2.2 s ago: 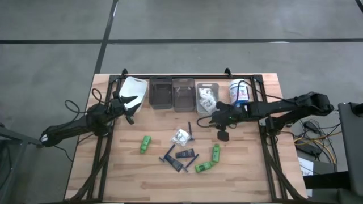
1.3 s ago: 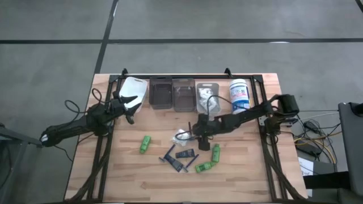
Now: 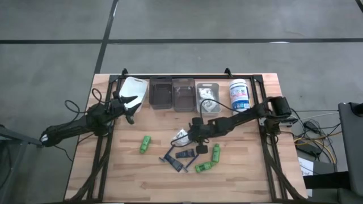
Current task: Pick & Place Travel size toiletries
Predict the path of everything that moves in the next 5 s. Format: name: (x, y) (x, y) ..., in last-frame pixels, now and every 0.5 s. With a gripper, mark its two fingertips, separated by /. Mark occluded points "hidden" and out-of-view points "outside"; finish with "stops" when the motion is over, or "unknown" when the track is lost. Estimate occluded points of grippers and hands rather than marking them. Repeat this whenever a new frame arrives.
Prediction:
clear bag of white items: (181, 138) (181, 138) (184, 138) (193, 137) (199, 130) (203, 115) (207, 104) stops
robot's right gripper: (190, 138)/(190, 138) (189, 138)/(189, 138) (188, 139)/(188, 139) (197, 137)/(197, 137) (205, 130)/(205, 130) (207, 112)/(207, 112) (211, 101)/(211, 101) (213, 102)/(213, 102) (212, 102)/(212, 102) (211, 104)/(213, 99) (209, 115)/(210, 108)

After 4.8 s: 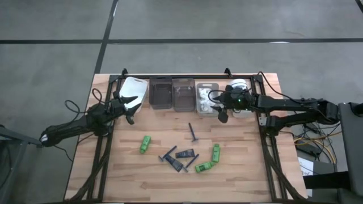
robot's right gripper: (210, 107)/(212, 100) (209, 130)/(209, 123) (210, 143)/(209, 136) (204, 145)/(202, 141) (198, 143)/(198, 141) (197, 141)/(197, 135) (198, 143)/(196, 134) (198, 142)/(197, 134) (199, 144)/(198, 137) (199, 145)/(198, 138) (196, 145)/(196, 141)

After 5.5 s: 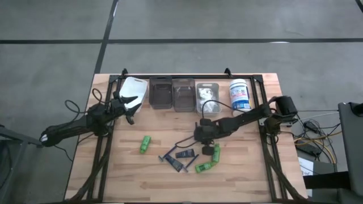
blue disposable razor: (197, 132) (195, 121) (192, 111) (190, 105) (187, 96) (184, 97) stops
robot's right gripper: (199, 140)/(199, 140) (196, 132)/(196, 132) (198, 118)/(197, 117) (194, 112)/(194, 111) (188, 101)/(188, 100) (186, 102)/(186, 101) (185, 103)/(185, 100) (186, 104)/(186, 98) (193, 98)/(193, 91) (193, 96)/(194, 91) (190, 112)/(189, 109)

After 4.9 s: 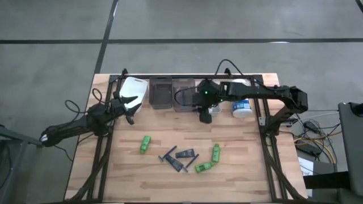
robot's right gripper: (192, 111)/(192, 108) (187, 116)/(187, 115) (187, 117)/(187, 116) (192, 127)/(191, 124) (196, 139)/(195, 135) (199, 155)/(196, 149) (198, 168)/(196, 164) (195, 163)/(193, 159) (194, 161)/(190, 154) (194, 165)/(190, 160) (192, 166)/(190, 162)

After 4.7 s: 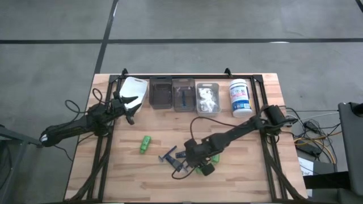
blue disposable razor: (191, 163) (191, 163) (191, 162) (193, 160) (192, 156) (190, 141) (187, 126) (185, 111) (185, 91) (186, 87) (184, 89)
robot's right gripper: (193, 165)/(190, 161) (192, 165)/(190, 163) (192, 162)/(191, 162) (195, 161)/(194, 161) (194, 158)/(193, 157) (192, 153)/(192, 152) (190, 135)/(189, 134) (184, 111)/(184, 111) (189, 90)/(190, 90) (186, 88)/(187, 88) (183, 91)/(184, 89)

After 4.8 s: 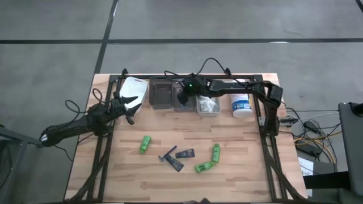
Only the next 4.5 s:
small green bottle: (216, 153) (216, 153) (216, 153) (216, 153) (216, 153) (216, 153) (216, 154) (216, 155) (201, 140) (195, 135)
robot's right gripper: (183, 89)/(184, 88) (183, 91)/(185, 88) (184, 89)/(187, 84) (182, 103)/(185, 96) (194, 130)/(192, 122) (207, 146)/(205, 140) (224, 153)/(223, 150) (223, 160)/(223, 160) (203, 150)/(203, 150) (201, 137)/(201, 137)

